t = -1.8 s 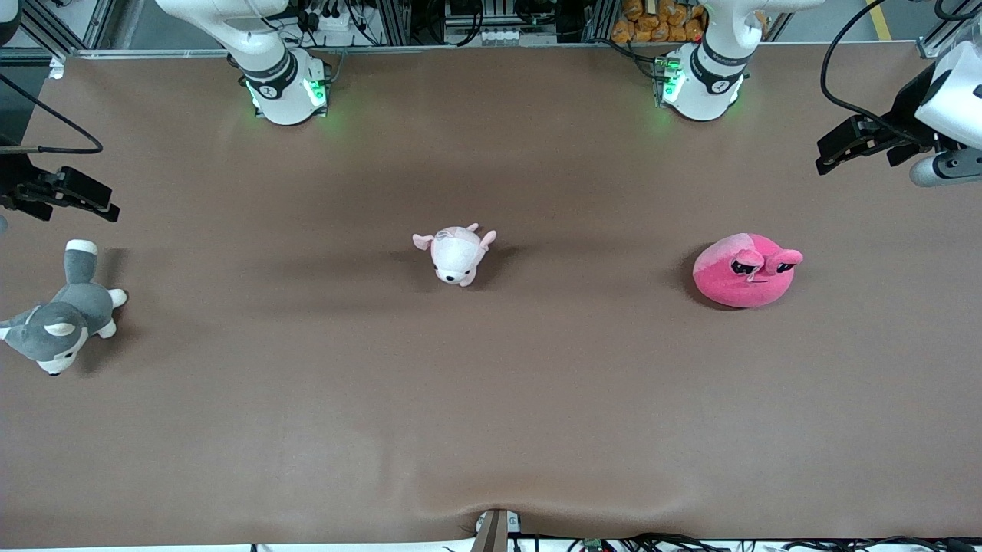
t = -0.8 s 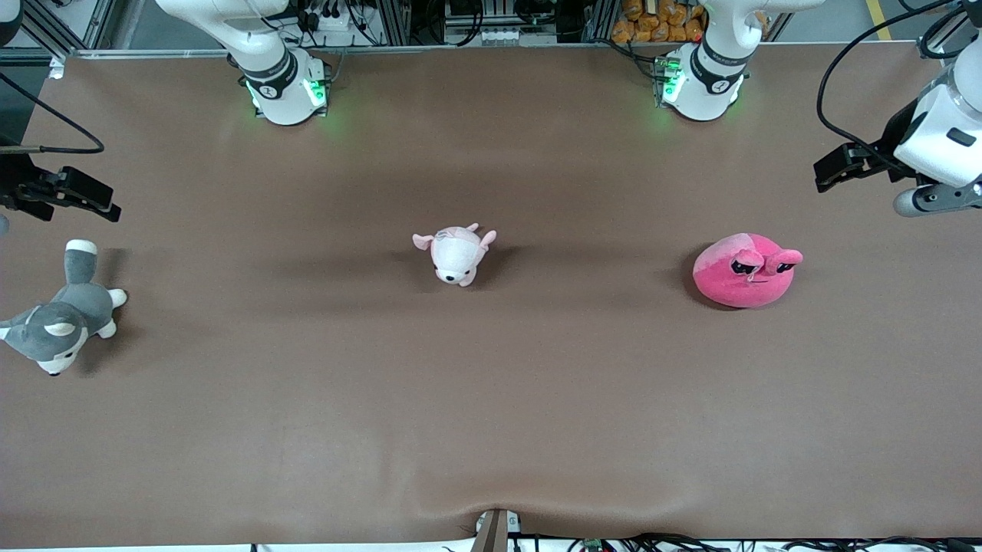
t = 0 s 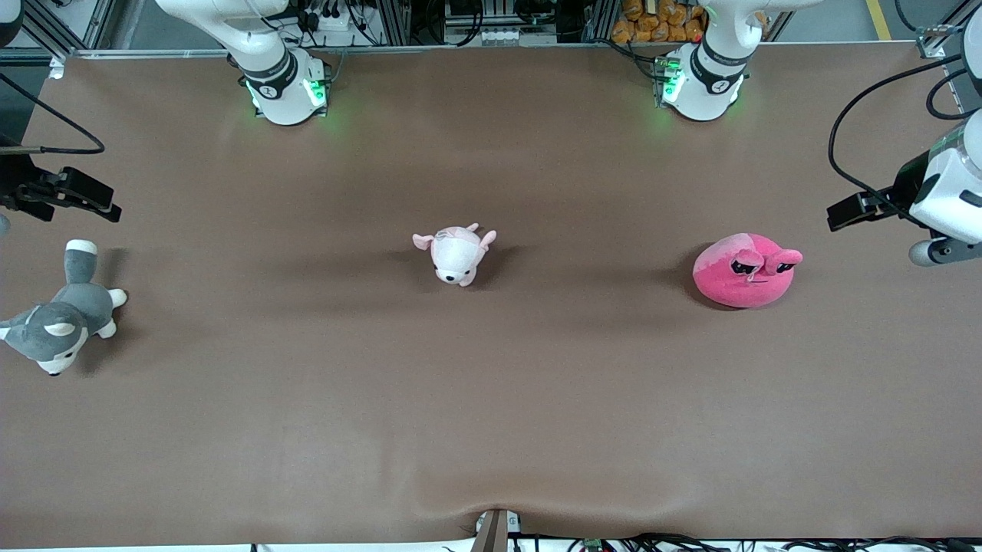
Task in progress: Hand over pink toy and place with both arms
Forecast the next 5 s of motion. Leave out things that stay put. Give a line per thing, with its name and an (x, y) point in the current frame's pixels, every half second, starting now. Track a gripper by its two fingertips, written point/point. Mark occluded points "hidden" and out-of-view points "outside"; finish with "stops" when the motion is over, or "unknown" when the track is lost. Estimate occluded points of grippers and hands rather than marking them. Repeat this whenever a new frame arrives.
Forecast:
bright pink plush toy: (744, 270) (744, 270) (744, 270) (744, 270) (744, 270) (744, 270) (744, 270) (743, 271) (743, 279) (720, 285) (657, 257)
robot's left gripper: (836, 229)/(899, 215) (842, 243)/(904, 228) (861, 252)/(915, 226) (870, 277)/(906, 239) (835, 287)/(847, 241) (811, 282)/(815, 235) (793, 280)/(798, 237) (780, 271)/(782, 252) (777, 268)/(778, 262) (756, 267)/(756, 261) (692, 238)/(692, 231)

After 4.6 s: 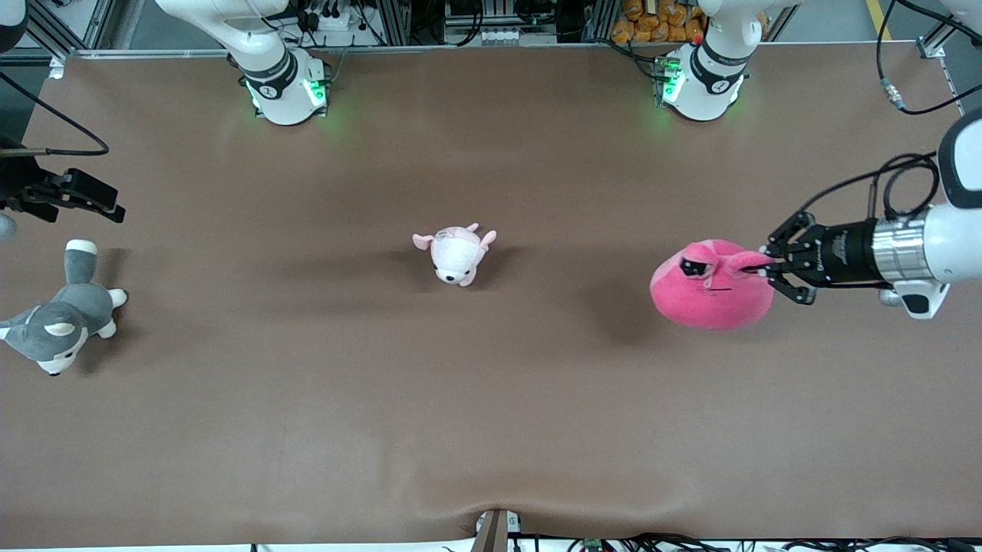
bright pink plush toy: (712, 285) (644, 251) (580, 242) (523, 233) (487, 233) (456, 235) (433, 235) (430, 235) (432, 234) (421, 235) (373, 247)
robot's left gripper: (746, 263)/(746, 257) (677, 230)/(677, 223) (599, 213)/(599, 206) (534, 199)/(534, 192) (496, 202)/(495, 195) (461, 201)/(460, 194) (438, 205)/(436, 198) (432, 206)/(431, 199) (431, 205)/(430, 198) (431, 204)/(429, 197) (487, 234)/(478, 188)
robot's right gripper: (58, 216)/(119, 216) (58, 216)/(120, 216) (62, 218)/(124, 218) (93, 228)/(149, 225) (159, 244)/(211, 237) (229, 241)/(270, 237) (311, 198)/(342, 219) (361, 196)/(391, 224) (374, 203)/(396, 224) (391, 208)/(396, 212) (368, 218)/(371, 221)

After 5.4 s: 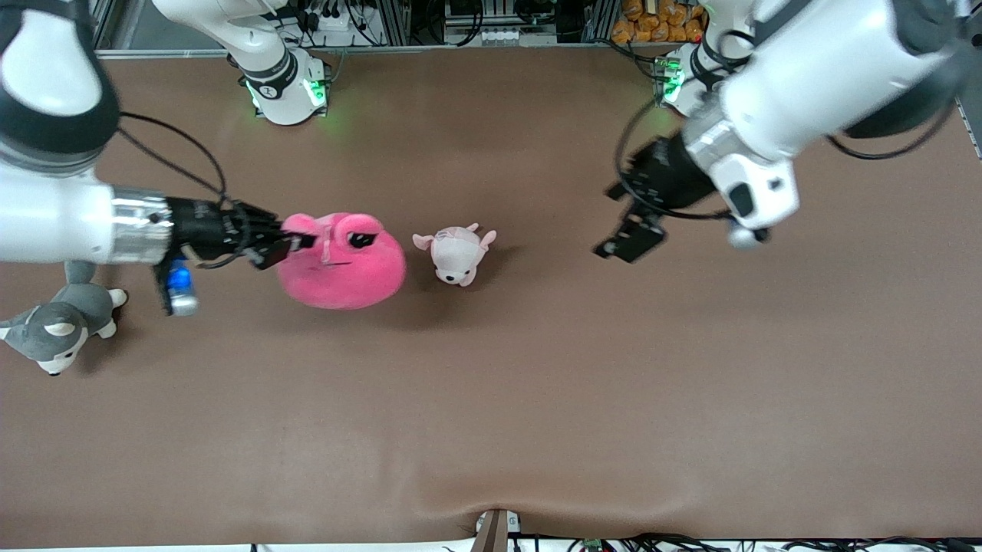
bright pink plush toy: (341, 262) (311, 272) (280, 282) (250, 292) (246, 296) stops
robot's left gripper: (601, 251)/(611, 197) (729, 274)/(762, 233) (759, 267)/(803, 234) (834, 235)/(895, 218) (837, 187)/(901, 175) (836, 188)/(900, 175) (832, 188)/(897, 176) (832, 187)/(896, 175) (840, 177)/(906, 165) stops
robot's right gripper: (311, 236)/(314, 239) (213, 265)/(214, 269) (204, 271)/(205, 275) (212, 278)/(213, 283) (174, 280)/(183, 303) (128, 290)/(158, 301) (94, 284)/(146, 283) (75, 246)/(134, 240) (58, 204)/(118, 204) (57, 205)/(116, 205) (47, 204)/(108, 205)

